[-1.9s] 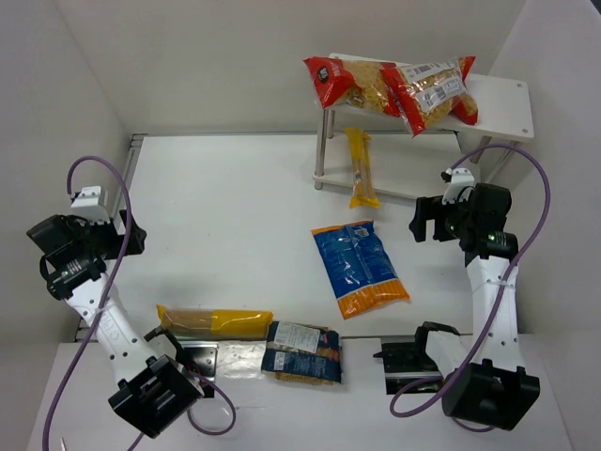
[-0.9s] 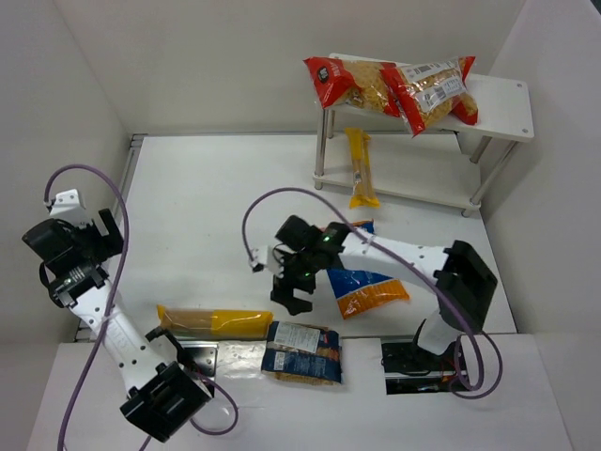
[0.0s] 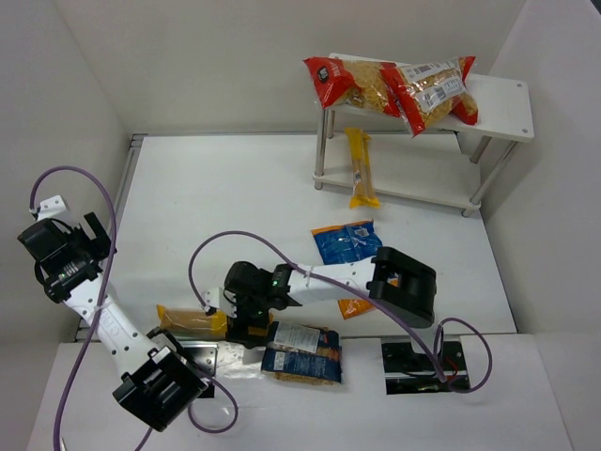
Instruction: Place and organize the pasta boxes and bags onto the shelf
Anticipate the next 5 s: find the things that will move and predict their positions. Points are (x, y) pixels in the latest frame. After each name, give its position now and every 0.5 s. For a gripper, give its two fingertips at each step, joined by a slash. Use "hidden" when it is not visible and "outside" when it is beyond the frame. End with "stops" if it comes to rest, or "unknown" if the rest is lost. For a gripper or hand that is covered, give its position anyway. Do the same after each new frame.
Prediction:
yellow spaghetti bag: (215, 323) (209, 322) (236, 270) (256, 242) (251, 250) (252, 245) (256, 240) (256, 236) (255, 234) (254, 231) (249, 224)
robot's left gripper: (65, 259)/(102, 242) (65, 258)/(102, 241) (93, 245)/(129, 237) (169, 229)/(191, 245) (205, 240)/(214, 263) (220, 245)/(221, 266) (227, 244)/(227, 265) (231, 243)/(231, 263) (239, 254)/(238, 260) (230, 245)/(230, 252) (221, 237)/(222, 245)
robot's right gripper: (248, 346)/(246, 315) (238, 326)/(238, 319) (261, 277)/(262, 270) (268, 257)/(269, 250) (270, 259)/(270, 253) (274, 254)/(274, 248) (278, 245)/(279, 239) (276, 239)/(277, 233) (281, 240)/(281, 234) (268, 229)/(272, 202) (292, 194)/(299, 170)

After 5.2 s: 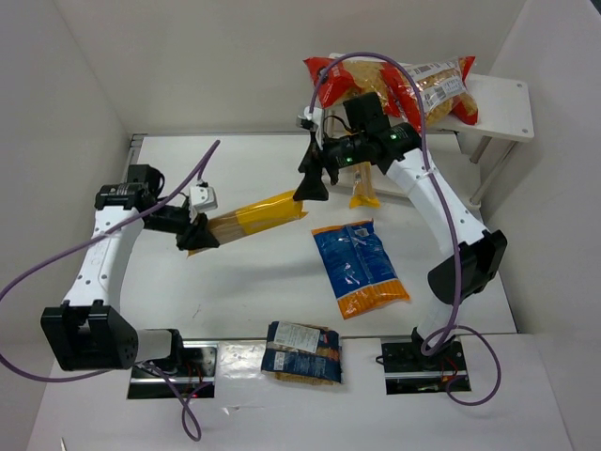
yellow spaghetti bag: (246, 222) (243, 225) (242, 224) (241, 220) (240, 218) (240, 217) (245, 221) (259, 222) (299, 213) (348, 211) (358, 207)
robot's left gripper: (218, 236)/(220, 244) (216, 241)/(218, 249) (216, 240)/(218, 248) (216, 237)/(218, 245) (217, 236)/(219, 244) (217, 235)/(218, 243) (216, 233)/(219, 241) (183, 200)/(204, 218) (154, 203)/(182, 214) (134, 215)/(167, 223) (130, 223)/(165, 229)
robot's right gripper: (293, 198)/(298, 172) (296, 211)/(294, 184) (294, 223)/(288, 199) (282, 226)/(274, 206) (275, 222)/(268, 202) (271, 223)/(265, 208) (268, 215)/(266, 209) (278, 220)/(278, 214) (311, 205)/(313, 197) (347, 216)/(351, 207) (357, 217)/(359, 208)

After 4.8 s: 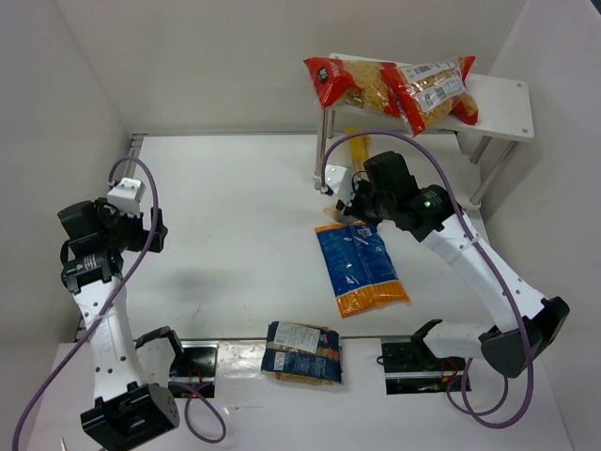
yellow spaghetti bag: (357, 205) (360, 209) (389, 200) (400, 205) (411, 210) (411, 217) (405, 209) (397, 197) (396, 190) (401, 186) (407, 184)
robot's right gripper: (354, 211)/(358, 203) (362, 215)/(364, 205) (396, 202)/(400, 192) (410, 222)/(412, 214) (412, 226)/(413, 220) (410, 228)/(410, 222) (405, 214)/(404, 207) (397, 202)/(395, 196) (398, 195)/(396, 189) (403, 191)/(402, 185) (410, 193)/(407, 177)

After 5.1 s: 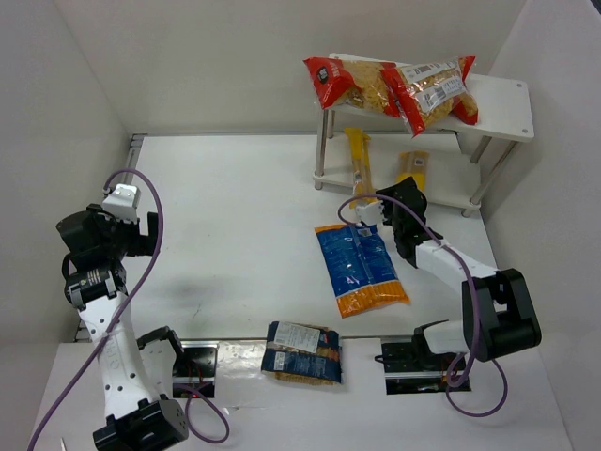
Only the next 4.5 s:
robot's right gripper: (412, 193)/(409, 178) (421, 197)/(418, 174) (424, 217)/(420, 190) (428, 219)/(425, 192) (425, 210)/(425, 183) (416, 207)/(420, 179) (415, 222)/(421, 194) (406, 248)/(421, 219) (404, 240)/(433, 223) (406, 232)/(437, 224)

